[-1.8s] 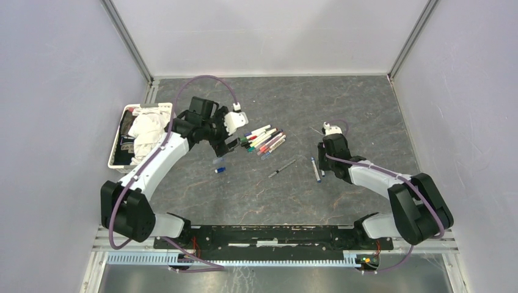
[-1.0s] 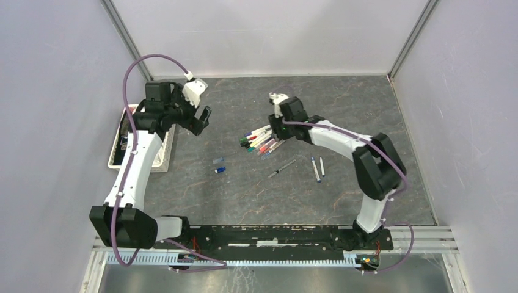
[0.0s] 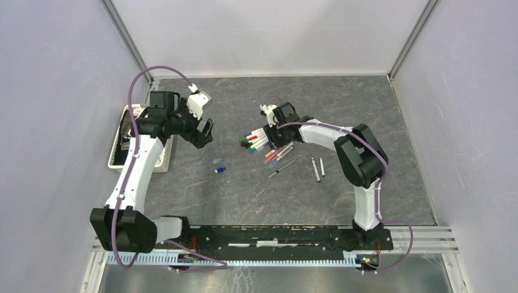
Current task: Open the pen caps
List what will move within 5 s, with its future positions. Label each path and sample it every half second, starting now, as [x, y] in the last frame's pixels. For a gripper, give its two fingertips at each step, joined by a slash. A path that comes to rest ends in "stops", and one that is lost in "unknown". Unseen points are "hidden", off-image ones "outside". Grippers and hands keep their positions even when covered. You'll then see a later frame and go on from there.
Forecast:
robot's right gripper: [271, 146]/[277, 143] [267, 140]/[273, 136] [264, 142]/[269, 138] [262, 147]/[267, 143] [261, 138]/[269, 134] [261, 138]/[269, 136] [261, 141]/[267, 140] [261, 141]/[268, 140] [261, 140]/[268, 139] [263, 141]/[269, 140] [257, 134]/[263, 133]

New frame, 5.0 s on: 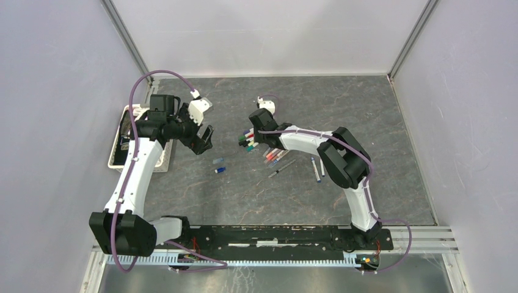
pale yellow marker: [259, 140] [261, 142] [264, 143] [264, 143] [264, 143] [266, 145] [263, 143] [257, 127] [242, 124] [237, 126] [232, 140]
small yellow cap: [252, 144] [256, 148] [260, 151] [260, 151] [261, 151] [265, 152] [263, 152] [257, 141] [243, 139] hidden hidden
white marker with teal cap: [258, 143] [261, 146] [265, 150] [265, 150] [265, 150] [270, 152] stops
thin grey pen: [282, 168] [282, 168] [282, 168] [282, 168] [282, 168] [285, 171] [292, 178] [296, 183] [297, 185] stops
robot's left gripper: [197, 130]/[212, 145] [197, 130]/[212, 145] [196, 130]/[212, 145] [196, 131]/[211, 147] [198, 132]/[212, 147] [199, 133]/[213, 148] [199, 133]/[213, 149] [210, 132]/[222, 146] [233, 132]/[240, 145] [240, 138]/[242, 140] [230, 149]/[230, 149]
robot's right gripper: [258, 135]/[264, 134] [263, 139]/[269, 139] [260, 138]/[267, 137] [260, 136]/[265, 136] [264, 139]/[269, 139] [265, 139]/[267, 139] [264, 139]/[266, 139] [260, 127]/[261, 128] [240, 122]/[242, 123] [237, 124]/[238, 124] [241, 124]/[247, 124]

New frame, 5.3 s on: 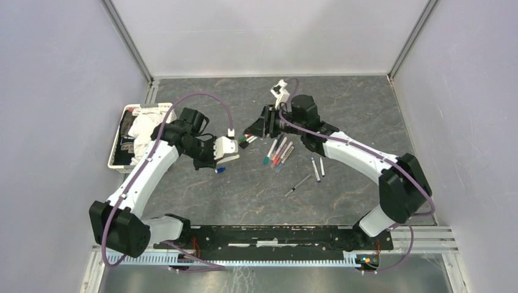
pale yellow marker: [224, 160] hidden hidden hidden hidden [244, 172] [246, 173] [247, 174] [248, 169] [276, 180] [319, 158]
robot's left gripper: [216, 165]/[216, 165] [216, 169]/[216, 169] [216, 168]/[216, 169] [218, 168]/[218, 168] [220, 161]/[218, 174] [232, 164]/[230, 175] [231, 171]/[231, 173] [231, 171]/[231, 173] [232, 166]/[231, 169] [201, 148]/[201, 150] [214, 151]/[214, 153]
robot's right gripper: [245, 132]/[250, 131] [233, 163]/[237, 163] [229, 170]/[233, 170] [225, 170]/[226, 170] [226, 172]/[226, 172] [237, 174]/[237, 174] [240, 175]/[240, 175] [233, 177]/[232, 177] [236, 173]/[236, 173] [266, 183]/[267, 183] [306, 153]/[307, 152]

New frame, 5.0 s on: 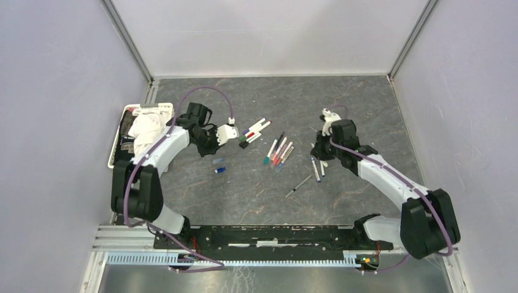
pale yellow marker: [323, 156] [336, 164] [335, 168] stops
robot's left gripper: [214, 150]/[215, 152] [214, 149]/[215, 151] [212, 140]/[219, 156] [203, 101]/[216, 120] [181, 89]/[200, 103] [226, 123]/[237, 134] [239, 122]/[247, 130] [244, 124]/[251, 132] [246, 123]/[251, 130] [243, 126]/[248, 132] [245, 130]/[248, 134]
robot's right gripper: [311, 152]/[313, 152] [334, 160]/[336, 160] [334, 159]/[337, 160] [331, 158]/[337, 159] [322, 138]/[334, 139] [297, 128]/[306, 127] [307, 151]/[311, 150] stops

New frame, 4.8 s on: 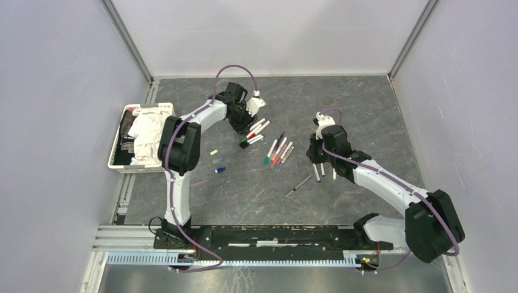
white marker with blue tip: [254, 126] [257, 127] [255, 125] [253, 125] [255, 169] [258, 174] hidden hidden [257, 172] [257, 172] [266, 170]
robot's left gripper: [244, 128]/[248, 134] [248, 133]/[249, 134] [247, 129]/[247, 129] [243, 128]/[243, 128] [242, 169]/[242, 169] [245, 172]/[245, 172] [246, 170]/[245, 172] [246, 168]/[244, 175] [246, 170]/[246, 171] [244, 171]/[244, 172] [233, 152]/[233, 153]
robot's right gripper: [308, 153]/[309, 152] [306, 153]/[307, 153] [305, 151]/[307, 151] [288, 141]/[296, 138] [270, 165]/[274, 161] [259, 177]/[261, 173] [257, 180]/[257, 180] [256, 178]/[256, 178] [255, 179]/[256, 178] [251, 177]/[251, 177] [266, 176]/[267, 175]

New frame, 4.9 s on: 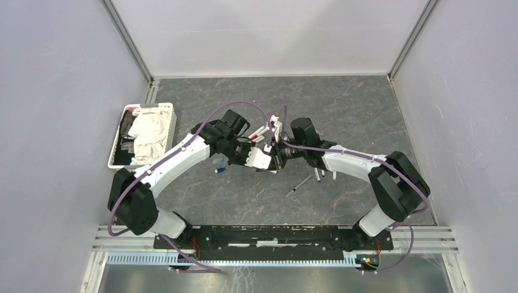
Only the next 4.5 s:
white marker with blue tip: [261, 168] [286, 176] [311, 184] [317, 184] [311, 181] hidden hidden [303, 172] stops
thin grey pen: [299, 185] [299, 185] [299, 185] [299, 185] [299, 185] [292, 180] [283, 174] stops
robot's left gripper: [249, 161]/[248, 161] [224, 148]/[224, 149] [229, 153]/[229, 156] [223, 141]/[230, 159] [221, 123]/[230, 142] [221, 125]/[229, 144] [220, 126]/[229, 145] [220, 127]/[228, 146] [219, 126]/[227, 146] [214, 119]/[225, 137]
robot's right gripper: [258, 170]/[259, 169] [279, 184]/[280, 184] [305, 188]/[307, 187] [314, 184]/[316, 184] [308, 182]/[309, 182] [301, 173]/[302, 173] [305, 167]/[307, 167] [300, 168]/[308, 167] [298, 163]/[305, 163] [271, 137]/[277, 136]

